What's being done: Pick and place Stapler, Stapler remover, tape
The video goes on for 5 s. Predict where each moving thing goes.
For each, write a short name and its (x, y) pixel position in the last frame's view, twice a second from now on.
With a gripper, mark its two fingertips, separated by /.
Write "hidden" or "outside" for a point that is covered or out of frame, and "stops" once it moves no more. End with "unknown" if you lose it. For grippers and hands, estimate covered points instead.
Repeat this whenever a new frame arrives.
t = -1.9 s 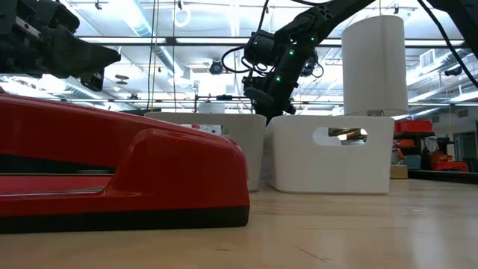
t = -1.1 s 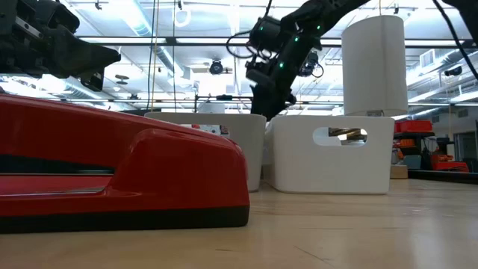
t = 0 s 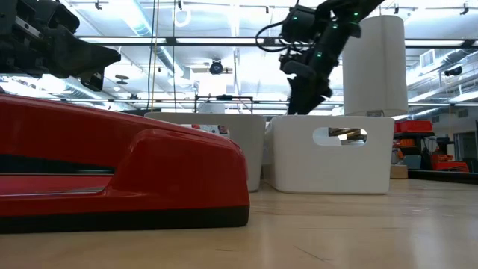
robot's right gripper: (288, 116)/(297, 119) (315, 119)/(326, 123) (333, 132)/(344, 135) (332, 132)/(345, 134) (336, 140)/(351, 141) (336, 148)/(351, 148) (323, 157)/(339, 158) (328, 160)/(345, 160) (328, 167)/(346, 165) (327, 167)/(344, 164) (329, 176)/(346, 172)

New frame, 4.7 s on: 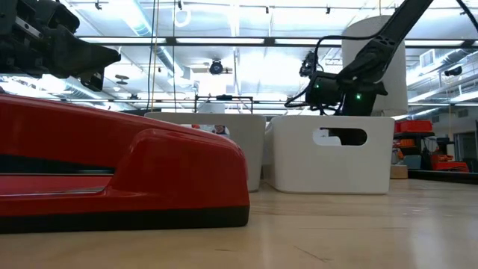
small teal staple remover: hidden hidden hidden hidden hidden hidden hidden (305, 116) (290, 90) (269, 54) (238, 36)
robot's right gripper: (330, 174)/(346, 170) (330, 176)/(347, 173) (331, 177)/(344, 175) (333, 177)/(342, 175) (334, 177)/(341, 175) (332, 163)/(339, 163) (328, 136)/(334, 137) (315, 121)/(319, 123) (292, 90)/(293, 95) (276, 57)/(276, 63) (242, 35)/(242, 43)

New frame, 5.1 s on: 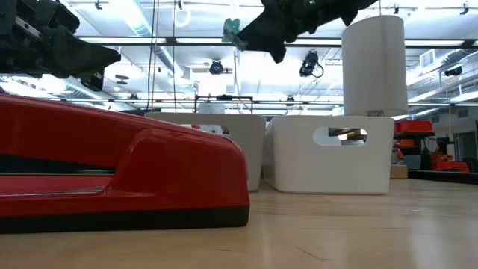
small teal staple remover: (234, 34) (221, 65) (219, 73) (217, 86) (214, 121) (215, 135) hidden hidden hidden hidden hidden
robot's right gripper: (239, 37)/(239, 45) (230, 68)/(229, 76) (228, 76)/(227, 84) (225, 82)/(225, 89) (225, 125)/(225, 130) (225, 130)/(226, 134) (226, 130)/(226, 135) (227, 129)/(228, 139) (228, 127)/(229, 138) (240, 63)/(238, 82) (291, 13)/(275, 42)

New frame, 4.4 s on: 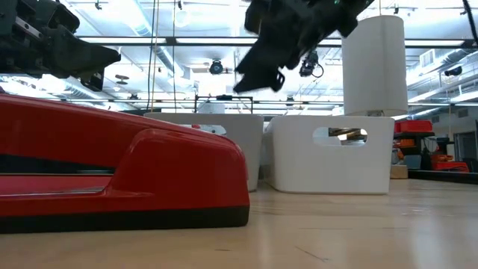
robot's right gripper: (238, 73)/(236, 90) (281, 16)/(268, 44) (392, 26)/(354, 61) outside/(437, 103) outside outside outside outside outside outside (453, 61)/(452, 61)

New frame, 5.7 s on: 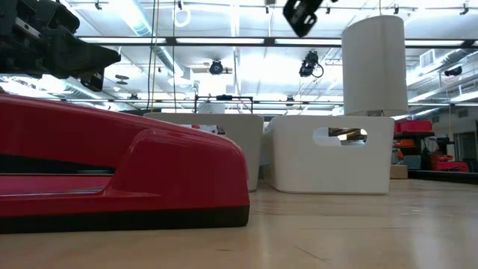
small gray stapler: hidden (220, 2) (208, 61) (213, 105) (223, 119) (215, 86) (212, 85) (213, 107) (214, 128) hidden hidden
robot's right gripper: outside (234, 4)/(234, 4) (224, 66)/(223, 66) (227, 104)/(227, 104) (236, 115)/(236, 115) (221, 72)/(221, 72) (228, 97)/(228, 97) (230, 137)/(230, 137) (233, 136)/(233, 136) (228, 124)/(228, 124) (235, 150)/(235, 150)

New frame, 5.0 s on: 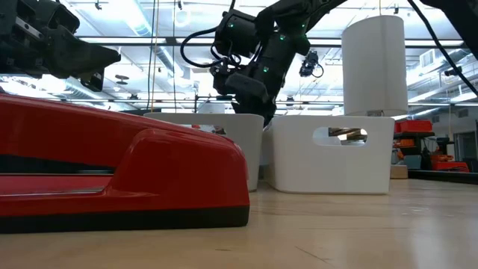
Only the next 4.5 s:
robot's right gripper: (235, 150)/(235, 150) (235, 150)/(237, 150) (230, 129)/(235, 133) (201, 79)/(209, 89) (204, 51)/(209, 62) (226, 36)/(228, 46) (271, 48)/(270, 54) (310, 51)/(309, 52) (336, 58)/(336, 58) (359, 79)/(359, 79)

